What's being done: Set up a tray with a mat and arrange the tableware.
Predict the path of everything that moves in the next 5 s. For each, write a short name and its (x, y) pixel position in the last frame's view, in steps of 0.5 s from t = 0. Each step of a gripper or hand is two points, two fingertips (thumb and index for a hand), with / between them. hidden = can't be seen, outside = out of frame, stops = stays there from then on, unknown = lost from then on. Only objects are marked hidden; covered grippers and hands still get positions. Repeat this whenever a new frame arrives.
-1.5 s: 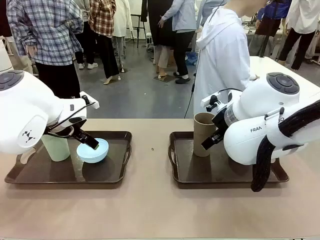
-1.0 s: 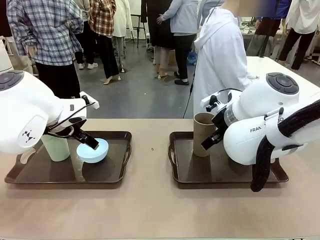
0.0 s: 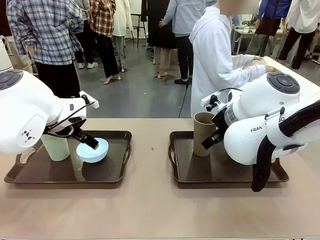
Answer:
beige cloth mat: (255, 66) (251, 70) (247, 73) (230, 80) (202, 87) (173, 94) (152, 90) (120, 86) (107, 88) (93, 96) (92, 103)
hand on the left: (256, 58)/(262, 60) (253, 62)/(259, 64) (250, 65)/(255, 67) (233, 71)/(238, 73) (198, 78)/(200, 80) (158, 83)/(154, 86) (142, 79)/(142, 83) (111, 76)/(110, 79) (97, 78)/(96, 81) (81, 85)/(80, 88) (76, 95)/(73, 96)
hand on the right: (269, 67)/(276, 70) (261, 69)/(266, 73) (253, 71)/(257, 75) (227, 78)/(228, 82) (202, 85)/(202, 89) (186, 89)/(186, 94) (164, 89)/(161, 94) (131, 83)/(129, 89) (119, 85)/(116, 90) (107, 92)/(105, 97) (108, 98)/(109, 103)
robot's left gripper: (95, 147)/(79, 136) (96, 143)/(80, 131) (84, 151)/(66, 139) (85, 152)/(68, 140) (62, 142)/(52, 137) (25, 140)/(15, 147) (24, 139)/(15, 148) (5, 130)/(4, 148) (5, 125)/(7, 146) stops
robot's right gripper: (221, 136)/(204, 147) (228, 131)/(210, 141) (248, 139)/(226, 153) (249, 141)/(228, 154) (280, 154)/(259, 159) (311, 146)/(293, 133) (309, 145)/(293, 130) (310, 150)/(308, 128) (307, 155)/(305, 132) (310, 156)/(307, 133) (310, 156)/(307, 133)

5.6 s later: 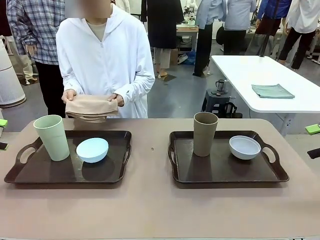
beige cloth mat: (91, 108) (88, 109) (86, 107) (89, 105) (99, 101) (98, 107) (102, 107) (101, 108) (99, 106) stops
hand on the left: (70, 100)/(66, 103) (66, 101)/(61, 104) (63, 100)/(58, 103) (69, 102)/(65, 105) (82, 110)/(80, 115) (93, 94)/(91, 98) (93, 93)/(96, 90) (91, 92)/(91, 94) (92, 87)/(88, 94) (85, 85)/(81, 91) (74, 87)/(69, 93)
hand on the right: (109, 100)/(110, 104) (105, 101)/(107, 106) (102, 99)/(104, 104) (103, 94)/(104, 99) (106, 80)/(105, 86) (102, 86)/(103, 92) (99, 85)/(100, 93) (97, 84)/(95, 93) (98, 81)/(94, 91) (108, 82)/(106, 89) (124, 85)/(124, 91)
robot's left gripper: (5, 126)/(6, 147) (6, 126)/(6, 147) (6, 126)/(6, 147) (6, 126)/(6, 147) (7, 125)/(9, 145) (7, 122)/(3, 124) (13, 128)/(6, 118) (10, 124)/(4, 115) (9, 113)/(9, 103) outside/(5, 101) outside/(5, 101)
robot's right gripper: (310, 156)/(307, 133) (310, 156)/(307, 133) (310, 156)/(307, 133) (310, 156)/(308, 133) (300, 151)/(296, 129) (245, 122)/(233, 101) (218, 120)/(199, 105) (224, 124)/(202, 111) (187, 123)/(162, 118) (160, 128)/(136, 128) (157, 129)/(132, 129)

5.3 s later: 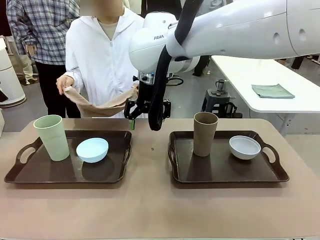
beige cloth mat: (102, 104) (90, 87) (90, 91) (91, 87) (95, 90) (99, 93) (99, 94) stops
hand on the left: (66, 88)/(62, 94) (53, 74)/(47, 73) (54, 62)/(47, 62) (75, 53)/(77, 57) (90, 62)/(91, 65) (92, 69)/(88, 72) (93, 71)/(92, 76) (93, 72)/(92, 76) (93, 73)/(92, 77) (90, 71)/(86, 75) (92, 71)/(86, 74)
hand on the right: (133, 87)/(134, 92) outside (138, 94)/(136, 98) (132, 103)/(128, 106) outside outside outside outside outside outside outside
robot's left gripper: outside/(5, 101) outside/(12, 101) (17, 122)/(32, 108) (16, 124)/(28, 111) (17, 125)/(29, 111) (17, 127)/(30, 113) (15, 130)/(32, 117) (24, 132)/(38, 120) (32, 136)/(46, 124) (37, 141)/(51, 129) (42, 144)/(56, 133)
robot's right gripper: (157, 128)/(133, 129) (142, 136)/(117, 137) (129, 138)/(105, 140) (125, 139)/(101, 141) (125, 139)/(101, 141) (125, 139)/(101, 141) (121, 141)/(98, 143) (119, 145)/(96, 148) (117, 146)/(94, 149) (118, 144)/(96, 147) (117, 143)/(95, 146)

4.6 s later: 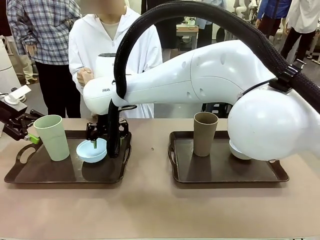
light green cup: (53, 137) (53, 137) (54, 137) (55, 137) (55, 136) (54, 131) (53, 126) (28, 89) (18, 74) stops
light blue bowl: (93, 150) (93, 150) (93, 150) (93, 150) (93, 150) (91, 146) (90, 143) (82, 111) (80, 98) stops
beige cloth mat: (97, 95) (97, 95) (97, 94) (96, 93) (96, 91) (99, 93) (102, 94) (97, 90) (97, 83) (91, 76) (80, 108)
hand on the left: (90, 71)/(85, 74) (92, 71)/(86, 74) (90, 68)/(83, 71) (88, 66)/(80, 68) (86, 63)/(77, 65) (87, 66)/(79, 68) (88, 68)/(81, 71) (59, 61)/(50, 63) (43, 47)/(34, 50) (37, 35)/(30, 40) (19, 92)/(15, 96)
hand on the right: outside outside outside outside outside outside outside (138, 62)/(137, 65) (137, 52)/(137, 56) (136, 43)/(134, 48) (131, 96)/(129, 101)
robot's left gripper: (38, 141)/(52, 130) (43, 145)/(57, 133) (47, 147)/(60, 136) (54, 149)/(63, 141) (52, 149)/(64, 139) (59, 146)/(61, 144) (50, 141)/(61, 132) (19, 99)/(35, 88) (12, 92)/(28, 81) stops
robot's right gripper: (118, 144)/(96, 146) (117, 143)/(95, 146) (117, 144)/(95, 147) (112, 148)/(101, 149) (108, 149)/(105, 150) (106, 148)/(104, 148) (106, 143)/(105, 143) (99, 102)/(97, 102) (102, 98)/(100, 98) stops

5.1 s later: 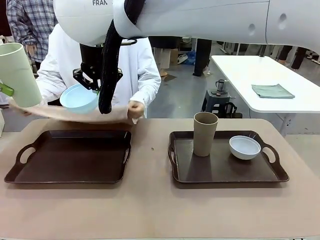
light green cup: (18, 75) (18, 75) (18, 75) (18, 75) (18, 75) (18, 75) (18, 75) (21, 80) (36, 105) (42, 114) (44, 118)
light blue bowl: (80, 98) (80, 98) (80, 98) (80, 98) (80, 98) (80, 98) (80, 98) (84, 104) (89, 128) (90, 135) (91, 136)
beige cloth mat: (78, 114) (65, 137) (66, 153) (69, 163) stops
hand on the left: (15, 104)/(12, 107) (3, 128)/(0, 131) (4, 139)/(2, 144) (19, 137)/(15, 143) (45, 123)/(41, 124) (48, 126)/(44, 127) (84, 119)/(79, 120) outside outside outside outside
hand on the right: (130, 106)/(129, 112) (124, 129)/(123, 135) (118, 146)/(122, 153) (128, 138)/(133, 146) (129, 124)/(134, 125) (132, 126)/(135, 129) (140, 118)/(143, 121) outside outside outside outside
robot's left gripper: (13, 93)/(29, 82) (13, 93)/(29, 82) (13, 93)/(29, 82) (13, 93)/(29, 82) (13, 93)/(29, 82) (13, 93)/(29, 82) (13, 93)/(29, 82) (16, 96)/(31, 85) (35, 122)/(48, 111) (42, 134)/(55, 123) (41, 133)/(55, 122)
robot's right gripper: (101, 98)/(100, 98) (101, 98)/(100, 98) (101, 98)/(100, 98) (101, 98)/(100, 98) (101, 98)/(100, 98) (101, 98)/(100, 98) (101, 98)/(100, 98) (103, 101)/(102, 102) (108, 131)/(107, 131) (109, 135)/(108, 135) (108, 136)/(107, 136)

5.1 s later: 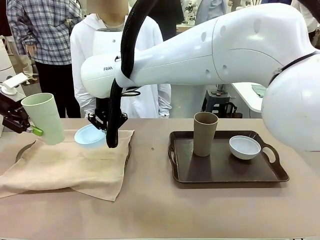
light green cup: (44, 119) (50, 128) (55, 137) (58, 138) stops
light blue bowl: (91, 136) (93, 143) (95, 151) stops
green folded cloth mat: (273, 91) hidden hidden hidden hidden hidden hidden (270, 92) (260, 94) (249, 96) (241, 98)
hand on the left: outside outside outside outside outside outside outside (264, 83)/(269, 83) (256, 86)/(261, 86) (249, 88)/(252, 89) (242, 91)/(246, 91)
hand on the right: outside outside outside outside (229, 113)/(230, 118) (241, 107)/(243, 112) (261, 98)/(263, 104) (274, 91)/(277, 97) (260, 92)/(262, 98) (245, 93)/(247, 99) (234, 94)/(235, 101)
robot's left gripper: (42, 134)/(56, 124) (47, 146)/(60, 135) (52, 152)/(64, 140) (54, 152)/(68, 138) (51, 150)/(64, 136) (30, 143)/(45, 130) (25, 129)/(31, 116) (29, 114)/(25, 100) (38, 109)/(31, 97) stops
robot's right gripper: (108, 137)/(107, 137) (108, 144)/(107, 144) (110, 150)/(109, 150) (118, 148)/(100, 149) (118, 145)/(101, 146) (124, 133)/(103, 134) (135, 121)/(113, 122) (151, 111)/(126, 113) stops

